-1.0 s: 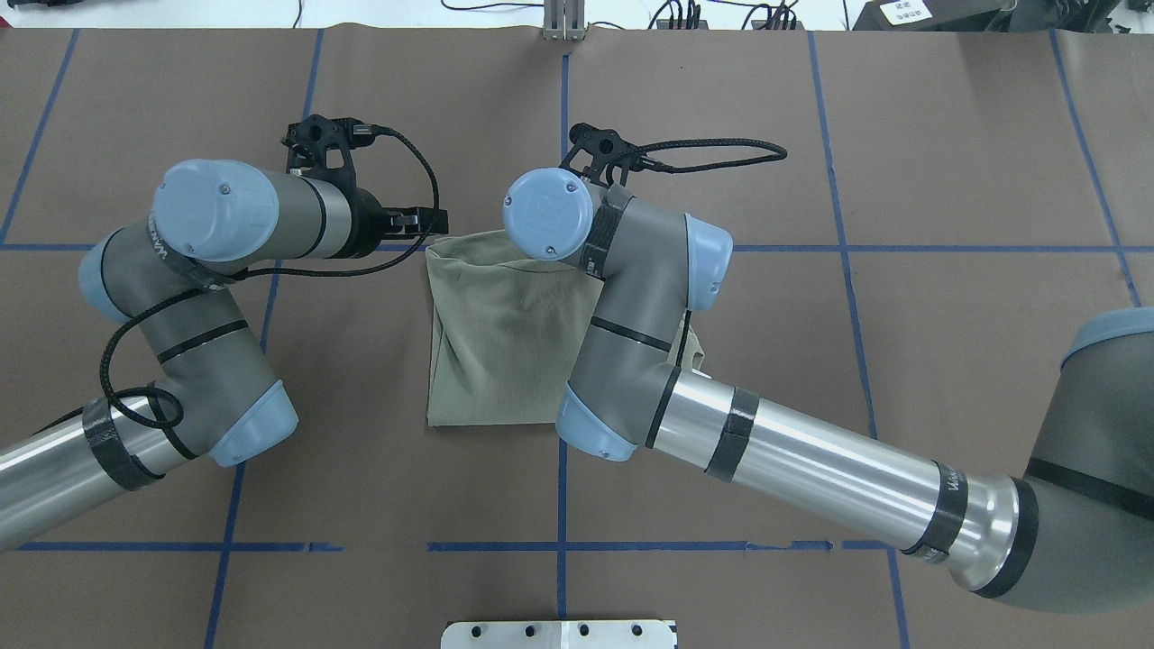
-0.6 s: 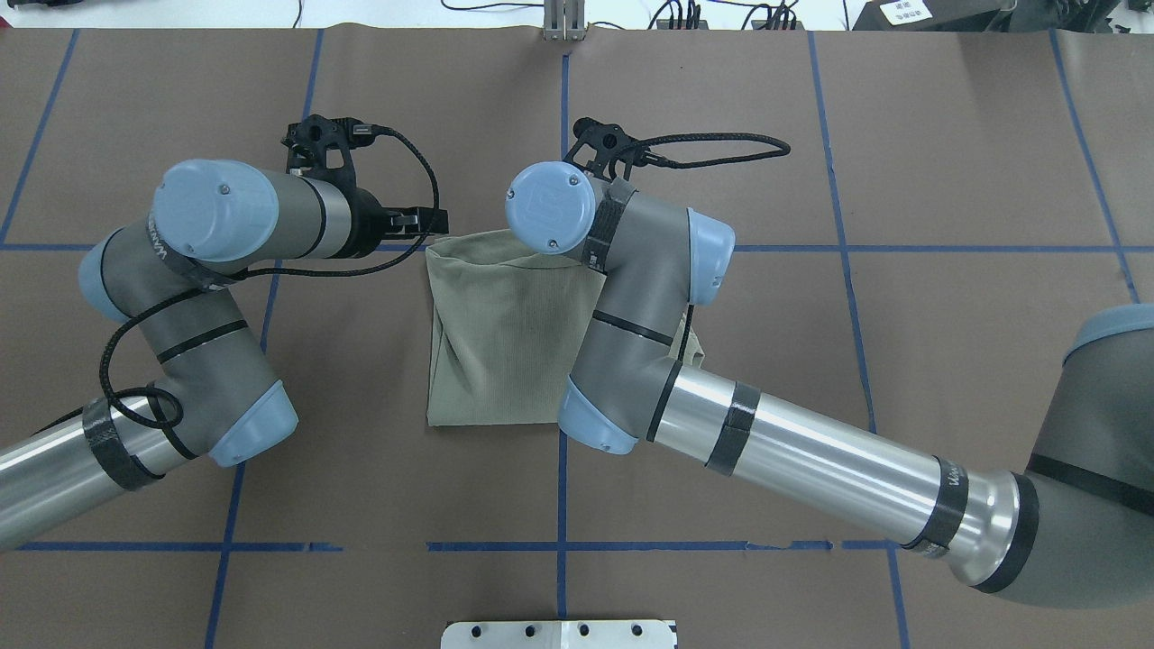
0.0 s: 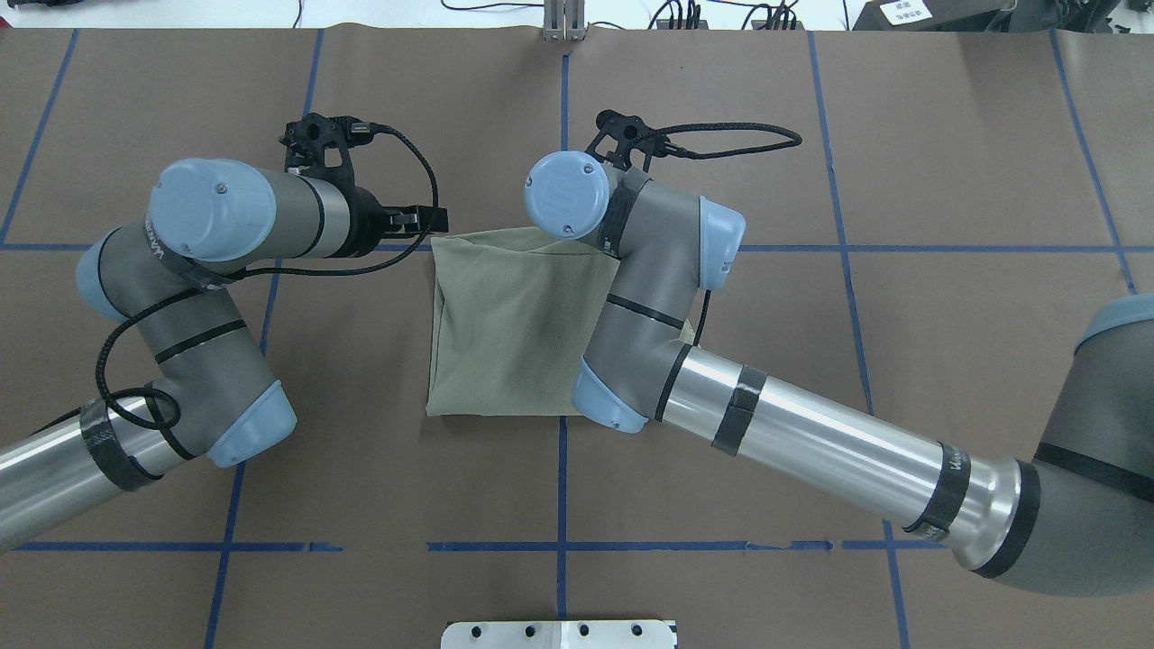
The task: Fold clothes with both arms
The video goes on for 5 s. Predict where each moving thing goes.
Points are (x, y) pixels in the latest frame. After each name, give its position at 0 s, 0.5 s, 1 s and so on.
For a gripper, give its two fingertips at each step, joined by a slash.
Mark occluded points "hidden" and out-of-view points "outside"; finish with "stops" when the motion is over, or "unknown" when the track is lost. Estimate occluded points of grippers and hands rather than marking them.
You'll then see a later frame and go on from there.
robot's left gripper: (380, 229)/(442, 225) (378, 231)/(440, 227) (381, 234)/(442, 231) (301, 218)/(367, 227) (38, 135)/(111, 173) outside outside outside outside outside outside
robot's right gripper: (623, 212)/(623, 212) (630, 202)/(634, 203) (613, 164)/(663, 175) (718, 128)/(788, 128) (965, 116)/(1039, 95) outside outside outside stops

